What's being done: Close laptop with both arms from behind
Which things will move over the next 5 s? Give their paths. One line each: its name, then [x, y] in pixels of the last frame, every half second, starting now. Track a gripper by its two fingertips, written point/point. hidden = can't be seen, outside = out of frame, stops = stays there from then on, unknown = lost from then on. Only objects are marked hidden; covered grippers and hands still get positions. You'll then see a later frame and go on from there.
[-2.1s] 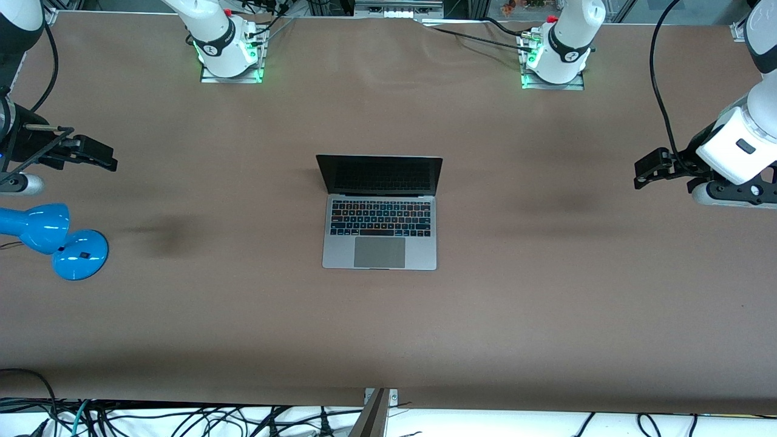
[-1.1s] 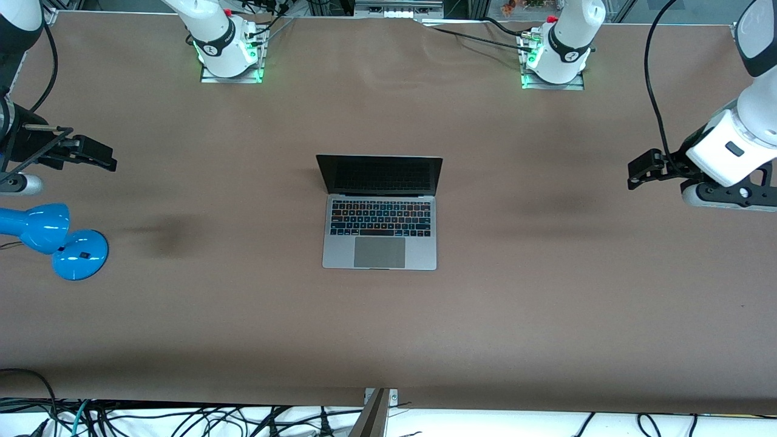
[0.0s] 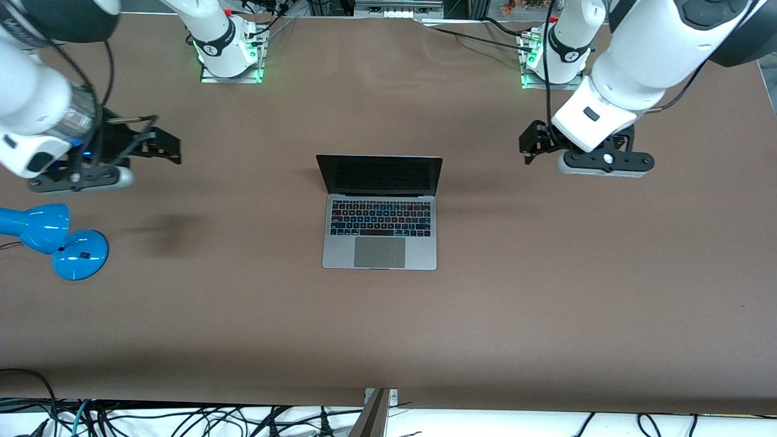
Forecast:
robot's left gripper: [528, 159]/[575, 162] [511, 150]/[558, 152] [488, 138]/[535, 139] [459, 126]/[502, 124] [425, 131]/[462, 126] [425, 136]/[433, 134] [421, 142]/[421, 142] [421, 154]/[421, 153] [421, 156]/[421, 155] [424, 164]/[424, 164] [427, 176]/[428, 176]
robot's right gripper: [129, 165]/[176, 160] [176, 157]/[223, 157] [234, 151]/[278, 156] [275, 153]/[314, 159] [316, 148]/[339, 150] [340, 143]/[346, 143] [348, 144]/[352, 145] [352, 144]/[356, 144] [358, 154]/[362, 154] [362, 160]/[365, 161] [362, 171]/[365, 172]

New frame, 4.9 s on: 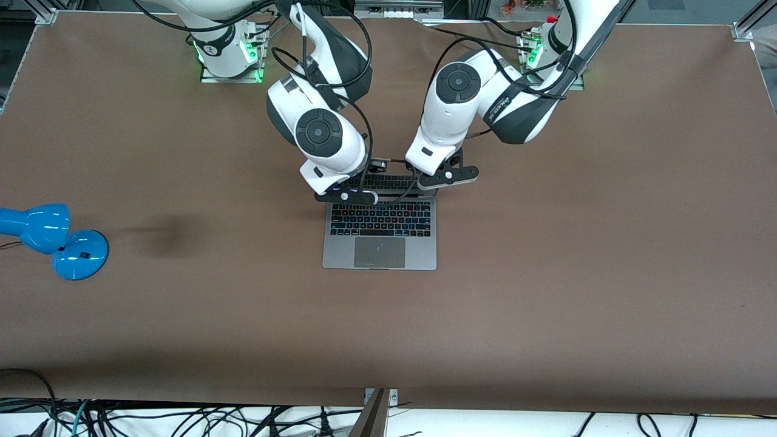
robot's left gripper: [427, 174]/[428, 174] [427, 189]/[427, 189] [425, 202]/[426, 202] [425, 210]/[425, 210] [426, 220]/[426, 220] [427, 230]/[428, 230] [428, 242]/[428, 242] [428, 245]/[428, 245] [429, 248]/[429, 248] stops
robot's right gripper: [362, 170]/[365, 170] [361, 177]/[365, 178] [358, 196]/[361, 196] [353, 206]/[356, 206] [351, 221]/[355, 221] [350, 231]/[353, 231] [351, 235]/[355, 235] [354, 245]/[358, 244] [354, 246]/[357, 245] [355, 247]/[358, 246] [345, 247]/[360, 245]

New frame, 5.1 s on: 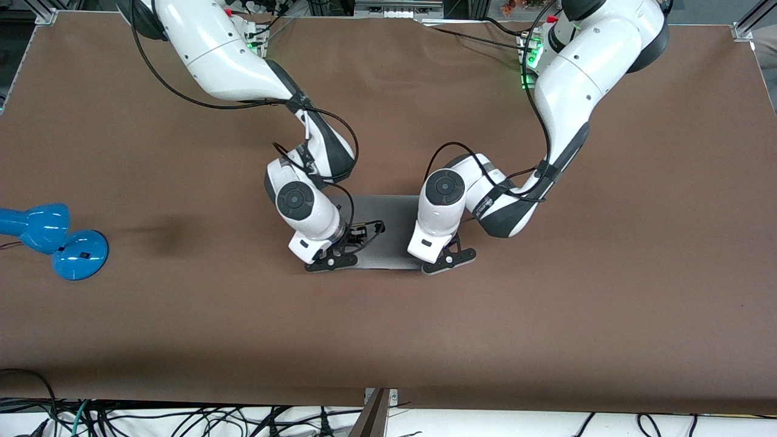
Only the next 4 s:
robot's left gripper: [430, 253]/[431, 252] [433, 232]/[444, 229] [446, 206]/[483, 200] [509, 184]/[554, 179] [589, 175]/[637, 173] [634, 162]/[679, 164] [663, 148]/[710, 149] [666, 148]/[716, 149] [654, 148]/[704, 148]
robot's right gripper: [336, 248]/[358, 245] [301, 225]/[333, 224] [234, 190]/[275, 193] [164, 172]/[208, 180] [96, 166]/[142, 168] [68, 162]/[118, 161] [52, 164]/[103, 162] [59, 164]/[110, 162] [59, 164]/[110, 162]

